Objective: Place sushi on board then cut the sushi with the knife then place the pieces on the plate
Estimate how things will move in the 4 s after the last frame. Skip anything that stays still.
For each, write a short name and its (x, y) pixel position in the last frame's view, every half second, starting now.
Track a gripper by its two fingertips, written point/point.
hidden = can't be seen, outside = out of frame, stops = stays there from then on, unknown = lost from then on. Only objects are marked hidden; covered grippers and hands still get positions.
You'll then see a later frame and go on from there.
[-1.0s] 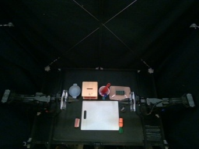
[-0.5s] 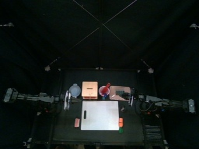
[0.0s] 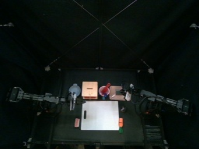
dark green toy sushi roll: (120, 93) (120, 93) (120, 93) (120, 93) (120, 93) (119, 94) (119, 94) (116, 99) (113, 104)
right gripper: (117, 90)/(116, 93) (119, 90)/(117, 96) (118, 89)/(117, 96) (119, 89)/(118, 96) (119, 90)/(118, 95) (119, 91)/(118, 96) (118, 92)/(117, 97) (116, 97)/(115, 101) (114, 102)/(111, 106)

